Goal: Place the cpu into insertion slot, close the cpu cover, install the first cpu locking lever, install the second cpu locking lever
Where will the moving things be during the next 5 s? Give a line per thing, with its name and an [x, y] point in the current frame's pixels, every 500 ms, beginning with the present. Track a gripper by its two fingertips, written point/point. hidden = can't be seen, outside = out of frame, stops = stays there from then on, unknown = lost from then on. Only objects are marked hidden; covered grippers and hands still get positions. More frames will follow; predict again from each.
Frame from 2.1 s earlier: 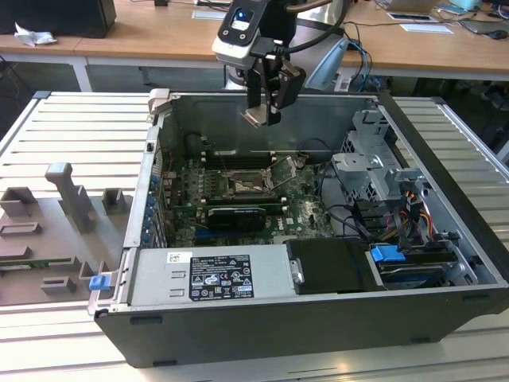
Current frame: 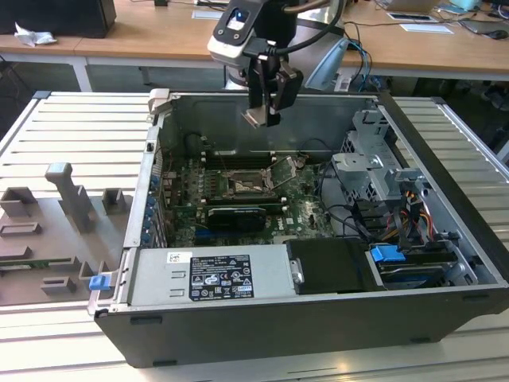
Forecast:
silver CPU chip: [259, 116] [259, 118] [259, 120] [259, 122] [259, 125] [258, 128] [258, 130] [257, 132] [257, 133] stops
gripper: [271, 127]/[257, 112] [271, 129]/[257, 114] [270, 131]/[256, 116] [269, 133]/[257, 117] [268, 137]/[259, 120] [267, 140]/[259, 123] [266, 142]/[258, 126] [266, 144]/[258, 127] stops

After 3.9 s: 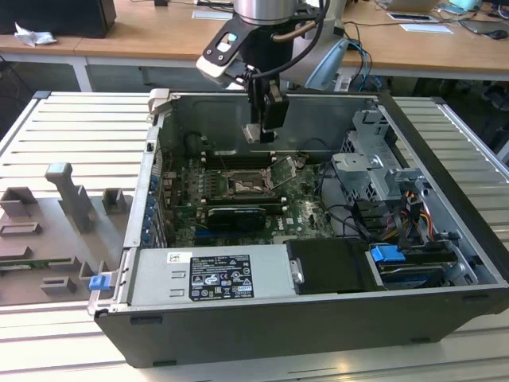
silver CPU chip: [257, 133] [257, 134] [257, 135] [256, 137] [256, 138] [256, 139] [255, 140] stops
gripper: [266, 145]/[258, 128] [266, 146]/[258, 129] [265, 147]/[257, 130] [265, 149]/[257, 132] [265, 150]/[257, 133] [265, 151]/[257, 134] [264, 152]/[257, 135] stops

